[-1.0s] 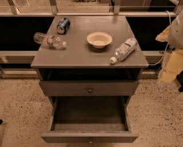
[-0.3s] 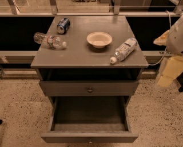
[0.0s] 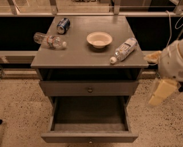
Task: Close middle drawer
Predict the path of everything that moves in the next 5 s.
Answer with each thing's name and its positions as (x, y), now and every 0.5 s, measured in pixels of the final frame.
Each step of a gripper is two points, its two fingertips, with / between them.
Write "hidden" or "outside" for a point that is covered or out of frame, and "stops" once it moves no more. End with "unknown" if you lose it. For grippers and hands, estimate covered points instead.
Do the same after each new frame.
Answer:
robot gripper: (144, 58)/(149, 106) (145, 68)/(148, 117) (138, 73)/(140, 120) (117, 82)/(117, 126) (110, 84)/(112, 127) (105, 102)/(105, 143) (104, 117)/(103, 145) (101, 132)/(100, 144) (99, 143)/(99, 146) (98, 146)/(98, 146) (96, 144)/(96, 145)

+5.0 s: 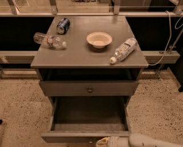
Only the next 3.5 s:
grey wooden drawer with metal knob: (90, 117) (90, 112) (90, 111) (90, 110) (90, 105) (90, 102) (90, 98) (90, 96)
robot gripper: (96, 144)/(96, 145) (97, 140)/(97, 141) (97, 138)/(97, 140) (98, 131)/(98, 133) (99, 127)/(99, 129) (100, 119)/(100, 120) (100, 115)/(100, 117) (100, 115)/(100, 117)

